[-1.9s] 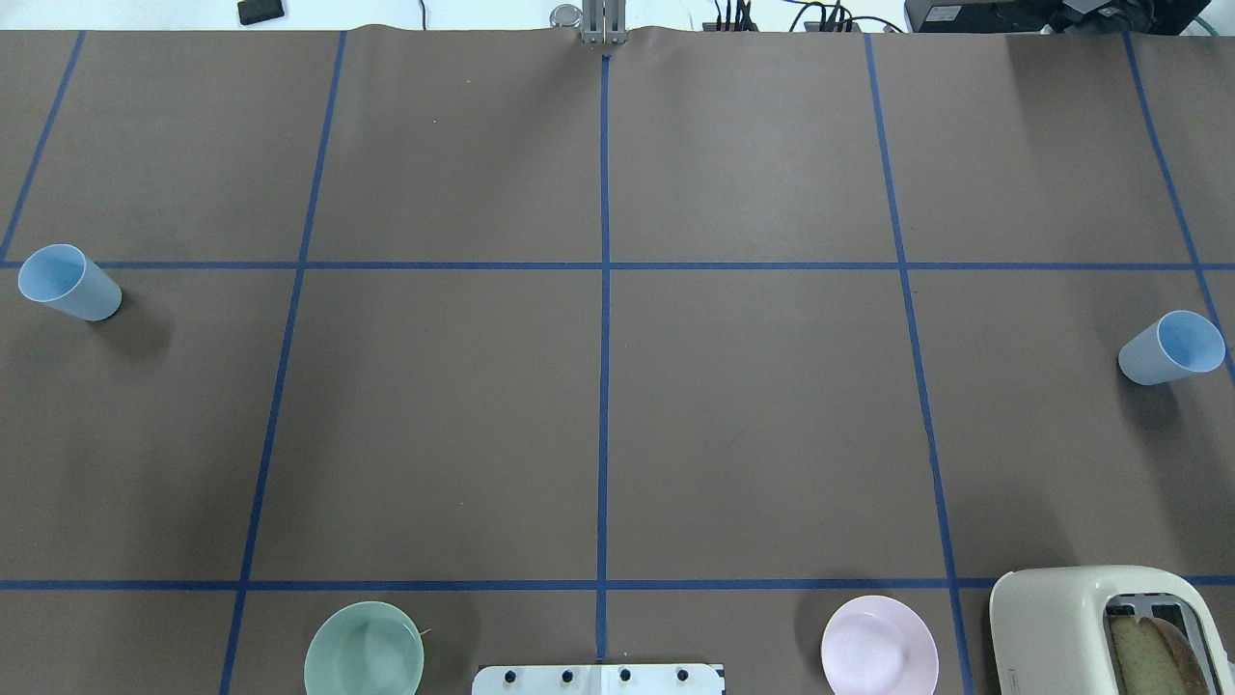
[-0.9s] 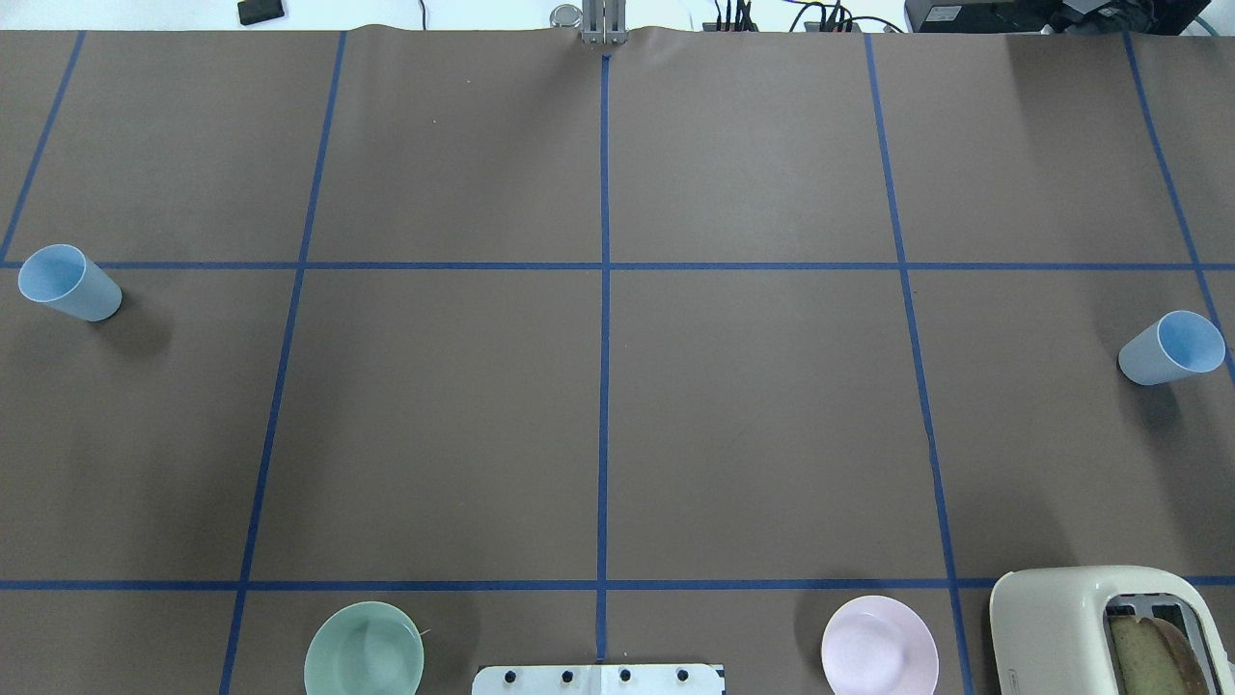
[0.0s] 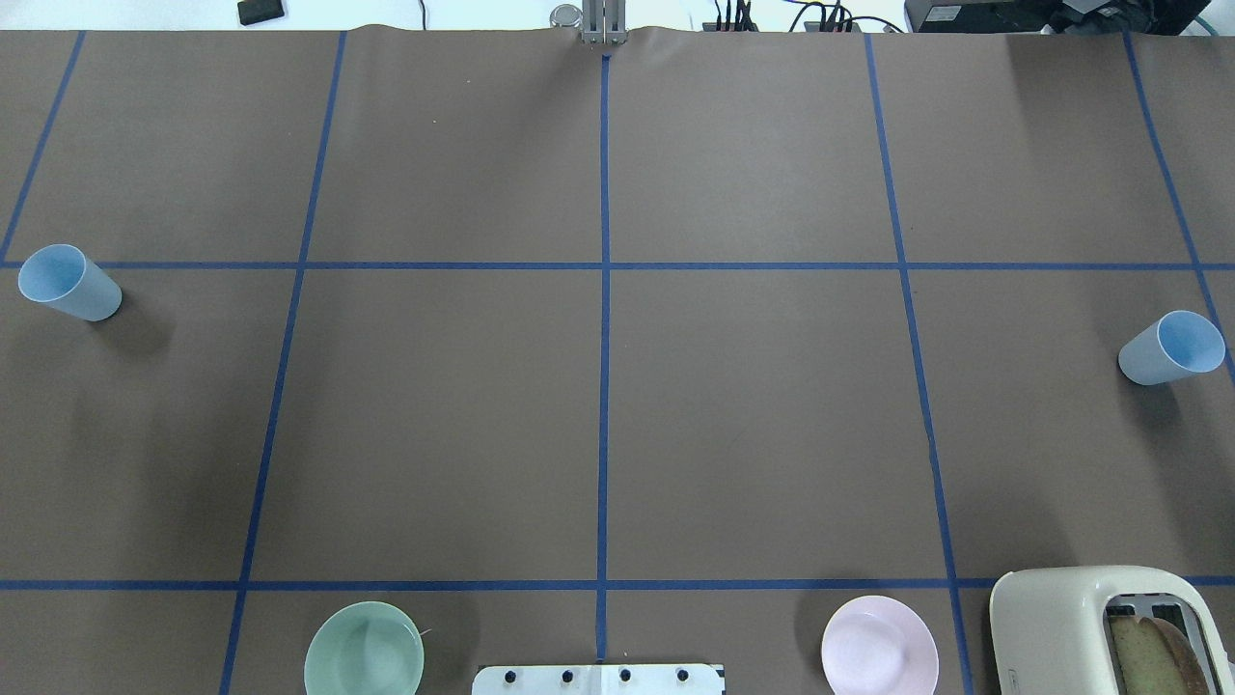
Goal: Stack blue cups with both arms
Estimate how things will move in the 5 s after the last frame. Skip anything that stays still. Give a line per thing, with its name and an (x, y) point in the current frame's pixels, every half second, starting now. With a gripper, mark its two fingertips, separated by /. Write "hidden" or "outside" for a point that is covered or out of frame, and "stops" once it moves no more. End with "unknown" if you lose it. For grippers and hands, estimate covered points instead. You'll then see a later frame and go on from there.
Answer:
light blue cup: (70, 282) (70, 282) (70, 282) (70, 282) (72, 279) (87, 265) (183, 251) (292, 261) (399, 298) (507, 335) (570, 363)
robot's left gripper: outside outside outside/(34, 262) outside/(51, 279) (19, 278)/(50, 281) (48, 264)/(50, 264) (118, 242)/(119, 242) (303, 263)/(305, 262) (433, 298)/(435, 298) (504, 342)/(506, 341) (542, 378)/(543, 377)
robot's right gripper: outside outside outside outside (1233, 354)/outside (1228, 356)/outside (1220, 346)/outside (1201, 321)/outside (1200, 324)/outside (1199, 326)/outside (1188, 332)/(1211, 318)

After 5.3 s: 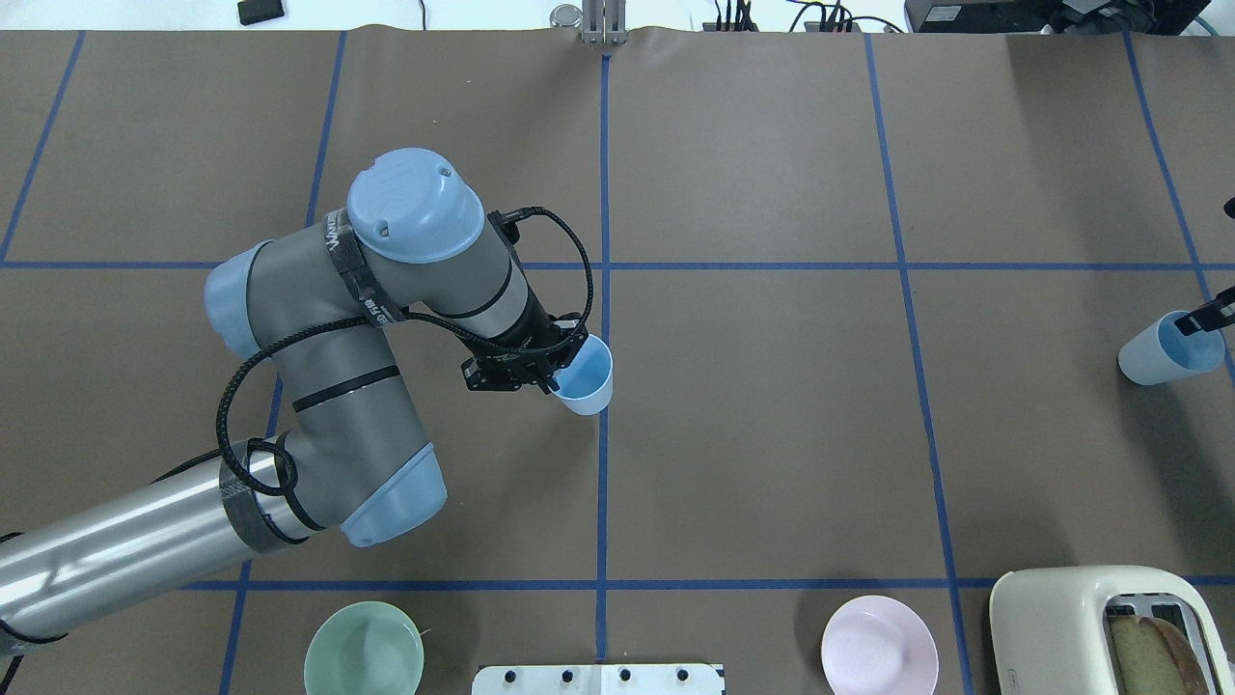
light blue cup: (583, 375) (588, 378) (595, 389) stops
light blue cup: (1171, 347) (1157, 333) (1141, 315) (1089, 282) (987, 267) (868, 272) (779, 305) (690, 338) (612, 368) (602, 380) (602, 383)
robot's left gripper: (549, 384)/(551, 384) (555, 388)/(556, 387) (563, 398)/(565, 398) (567, 400)/(581, 395) (540, 399)/(600, 375) (465, 368)/(541, 348) (382, 343)/(461, 340) (306, 321)/(383, 330) (287, 320)/(364, 330) stops
robot's right gripper: (1181, 329)/(1196, 320) (1180, 314)/(1182, 313) (1167, 295)/(1169, 295) (1115, 265)/(1117, 264) (1019, 253)/(1021, 253) (892, 258)/(894, 258) (773, 278)/(775, 279) (693, 327)/(695, 327) (644, 363)/(647, 362) (634, 375)/(637, 374) (633, 377)/(636, 377)

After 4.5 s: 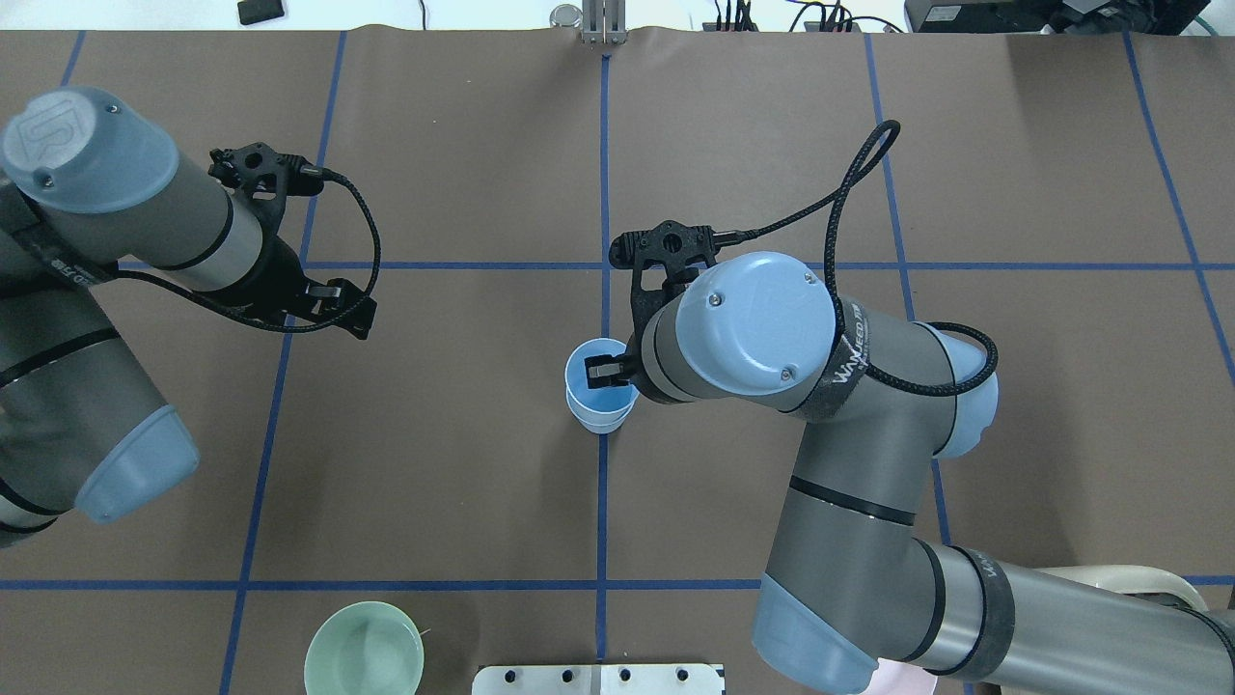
robot's left gripper: (287, 321)/(363, 331) (286, 321)/(362, 331) (286, 321)/(362, 331) (286, 322)/(363, 331) (283, 319)/(360, 328) (214, 281)/(289, 301) (25, 208)/(96, 242) outside outside outside outside
robot's right gripper: (634, 374)/(637, 374) (633, 377)/(636, 377) (633, 373)/(636, 373) (622, 371)/(644, 368) (610, 342)/(691, 332) (694, 253)/(775, 247) (870, 229)/(948, 215) (1084, 206)/(1162, 191) outside outside outside

